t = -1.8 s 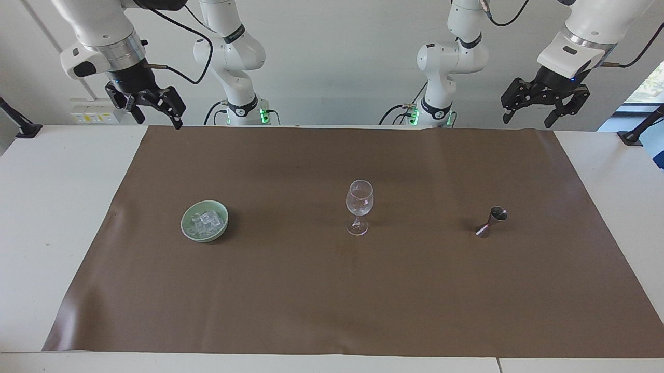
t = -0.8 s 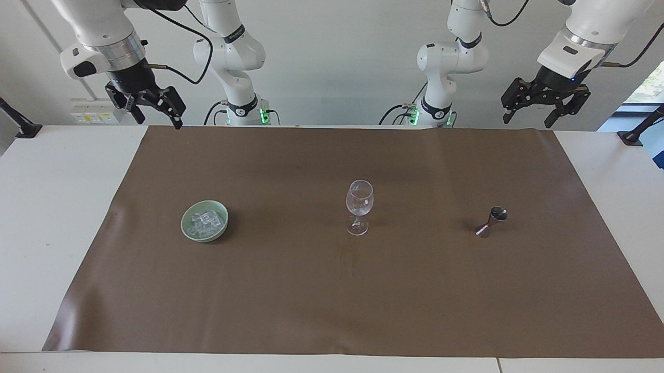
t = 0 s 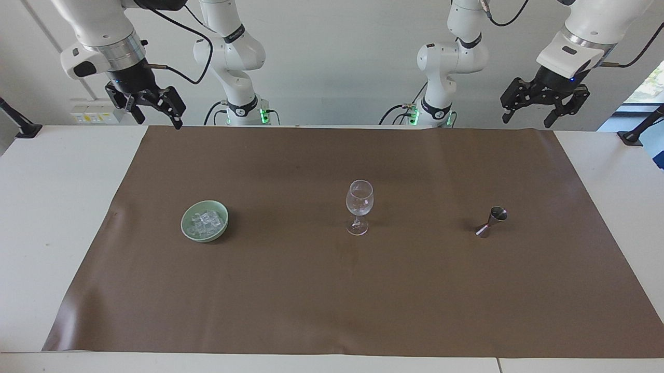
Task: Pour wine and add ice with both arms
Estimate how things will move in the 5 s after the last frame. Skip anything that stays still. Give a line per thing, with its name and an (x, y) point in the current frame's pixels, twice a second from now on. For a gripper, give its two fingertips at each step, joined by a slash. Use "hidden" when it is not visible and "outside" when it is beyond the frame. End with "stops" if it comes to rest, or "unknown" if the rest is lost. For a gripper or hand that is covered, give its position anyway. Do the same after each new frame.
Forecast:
robot's left gripper: (508, 120)/(546, 124) (507, 122)/(546, 126) (513, 128)/(552, 132) (513, 128)/(552, 131) (511, 127)/(549, 130) (507, 126)/(545, 130) (507, 126)/(545, 130) (508, 126)/(546, 130) (510, 127)/(549, 131) (510, 137)/(548, 141) (507, 146)/(545, 150)

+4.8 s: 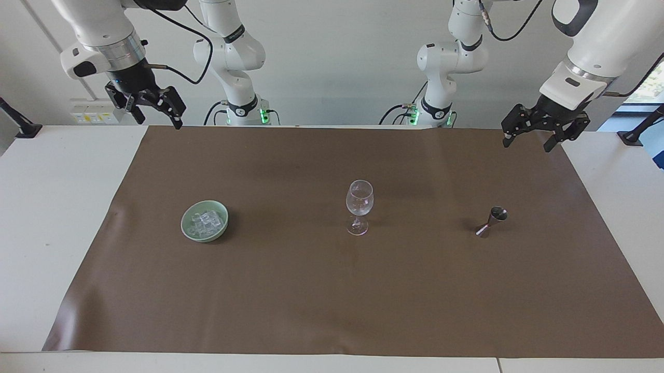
robot's left gripper: (508, 143)/(546, 147) (508, 153)/(545, 157) (504, 162)/(540, 164) (510, 182)/(537, 176) (522, 195)/(534, 180) (537, 214)/(532, 191) (551, 228)/(538, 201) (550, 233)/(535, 206) (553, 237)/(535, 211) (522, 233)/(507, 209) (513, 228)/(496, 206)

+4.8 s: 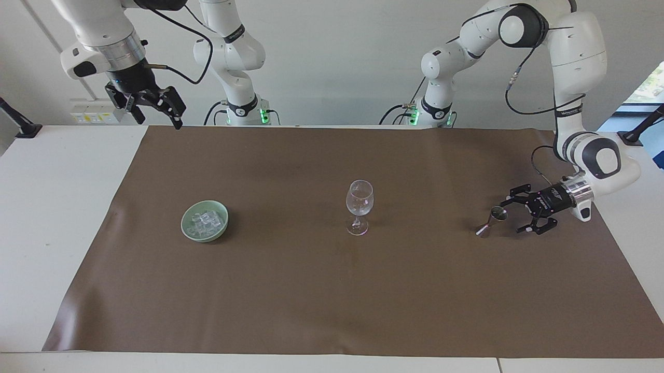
robot's left gripper: (515, 229)/(499, 205) (512, 230)/(493, 207) (508, 235)/(489, 212) (502, 236)/(482, 214) (503, 236)/(482, 214) (501, 236)/(480, 214) (498, 234)/(481, 216) (495, 230)/(489, 224) stops

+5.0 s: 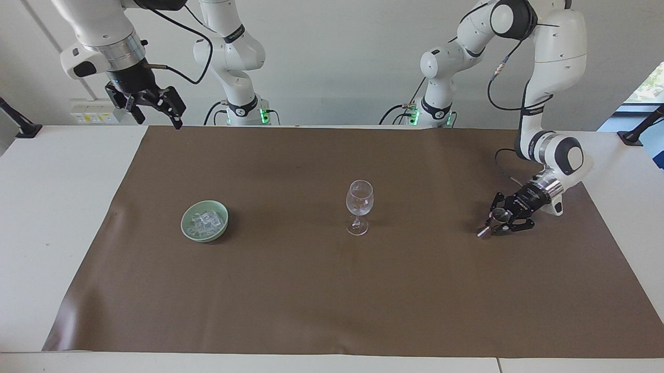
metal jigger: (493, 223) (494, 224) (495, 225) (496, 225) (499, 225) (500, 220) (481, 215) (462, 213) (420, 203) (392, 196) (388, 195)
robot's left gripper: (497, 233)/(489, 225) (498, 233)/(489, 226) (496, 232)/(491, 228) (498, 233)/(493, 228) (502, 232)/(497, 228) (505, 227)/(499, 222) (480, 222)/(475, 216) (454, 219)/(449, 213) (427, 211)/(422, 206) (398, 203)/(394, 199) (390, 202)/(387, 198)

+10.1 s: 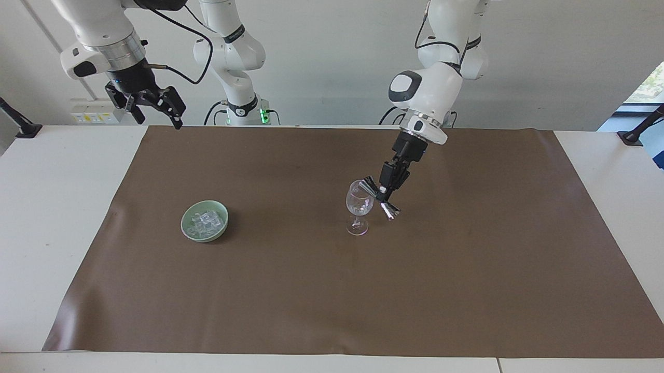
metal jigger: (379, 197) (401, 204) (427, 206) (464, 211) (484, 220) (518, 221) (528, 220) (530, 222) (516, 220) stops
robot's left gripper: (384, 203)/(386, 204) (402, 209)/(402, 208) (445, 213)/(444, 210) (472, 221)/(469, 216) (501, 228)/(496, 223) (520, 228)/(514, 222) (535, 230)/(529, 225) (531, 229)/(526, 224) (518, 227)/(513, 221) stops
robot's right gripper: (143, 121)/(178, 126) (143, 121)/(178, 126) (143, 121)/(178, 126) (143, 121)/(178, 126) (143, 121)/(178, 126) (144, 123)/(179, 127) (154, 149)/(190, 149) (170, 186)/(204, 182) (180, 210)/(213, 202) (188, 219)/(219, 211) (192, 222)/(220, 214)

